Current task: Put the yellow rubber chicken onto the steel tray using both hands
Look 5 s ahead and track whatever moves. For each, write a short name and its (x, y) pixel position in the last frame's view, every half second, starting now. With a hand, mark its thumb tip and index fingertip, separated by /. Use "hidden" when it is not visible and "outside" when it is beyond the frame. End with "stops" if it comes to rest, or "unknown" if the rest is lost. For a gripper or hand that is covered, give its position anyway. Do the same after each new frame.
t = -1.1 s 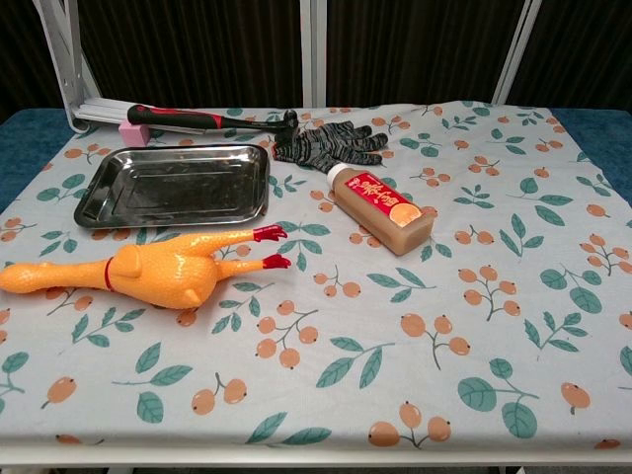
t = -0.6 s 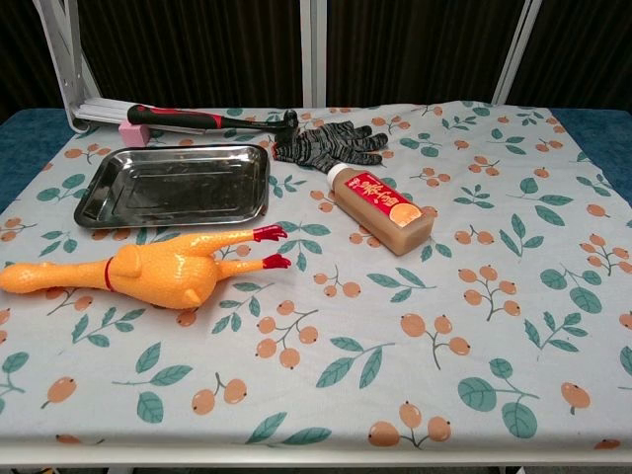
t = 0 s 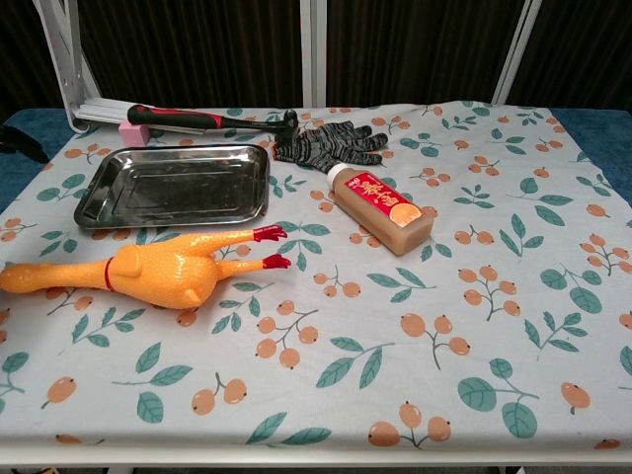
yellow rubber chicken: (150, 271) (150, 271) (150, 271) (151, 269) (152, 260) (180, 232) (228, 187) (249, 138) (258, 111) (256, 105) (253, 111)
left robot hand: (0, 232)/(48, 162) (65, 299)/(108, 232) (76, 295)/(105, 255) (83, 289)/(96, 271) (74, 284)/(84, 265) (92, 242)/(103, 221) (144, 181)/(153, 159) (162, 140)/(168, 113) (170, 119)/(175, 92) stops
right robot hand: outside outside outside outside outside outside (545, 165)/(538, 36) (423, 172)/(340, 15) (359, 168)/(296, 40) (331, 156)/(287, 50) (325, 163)/(281, 57)

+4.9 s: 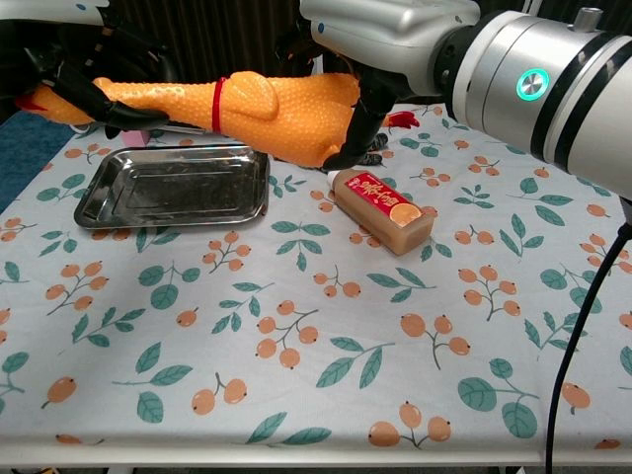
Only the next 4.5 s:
yellow rubber chicken: (251, 113) (260, 107) (257, 105) (254, 108) (252, 117) (253, 118) (223, 121) (192, 118) (182, 143) (179, 165)
left robot hand: (169, 118)/(173, 90) (174, 115)/(178, 87) (170, 113)/(174, 85) (170, 113)/(175, 86) (170, 115)/(175, 88) (163, 116)/(166, 91) (139, 121)/(138, 96) (126, 125)/(116, 102) (126, 151)/(125, 118) (119, 165)/(118, 106)
right robot hand: (323, 165)/(279, 59) (332, 157)/(289, 47) (330, 162)/(262, 12) (313, 159)/(266, 47) (304, 167)/(268, 69) (313, 168)/(272, 61) (367, 149)/(304, 11) (491, 129)/(509, 12) (558, 127)/(607, 28) (602, 133)/(630, 46)

